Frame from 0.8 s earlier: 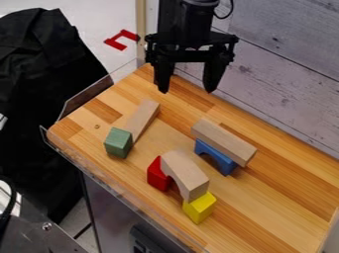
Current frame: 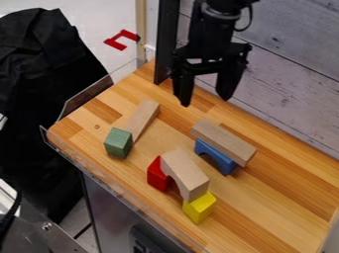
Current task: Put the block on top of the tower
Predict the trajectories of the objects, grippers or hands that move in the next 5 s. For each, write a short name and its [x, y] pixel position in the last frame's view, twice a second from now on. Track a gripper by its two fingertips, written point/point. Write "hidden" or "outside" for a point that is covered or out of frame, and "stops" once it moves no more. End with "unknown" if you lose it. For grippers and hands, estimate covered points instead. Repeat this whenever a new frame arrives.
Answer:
flat wooden rectangular block: [224, 142] [224, 142] [224, 142] [224, 142] [221, 145] [220, 147] [225, 144] [225, 117] [197, 108] [178, 136] [182, 150]
black robot gripper: [185, 106]/[225, 100] [192, 119]/[228, 111] [199, 133]/[230, 122] [206, 146]/[233, 134] [212, 150]/[232, 140] [215, 151]/[232, 141] [221, 148]/[239, 138] [220, 121]/[239, 109] [189, 111]/[211, 99] [168, 140]/[192, 129] [172, 153]/[197, 144]

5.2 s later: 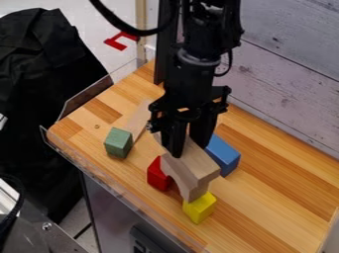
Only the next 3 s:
flat wooden rectangular block: [186, 154] [185, 161] [183, 166] stops
black robot gripper: [176, 157]/[201, 149] [176, 164]/[200, 155] [174, 165]/[200, 155] [179, 151]/[214, 139] [188, 112]/[234, 106] [188, 117]/[236, 119] [188, 120]/[237, 126]

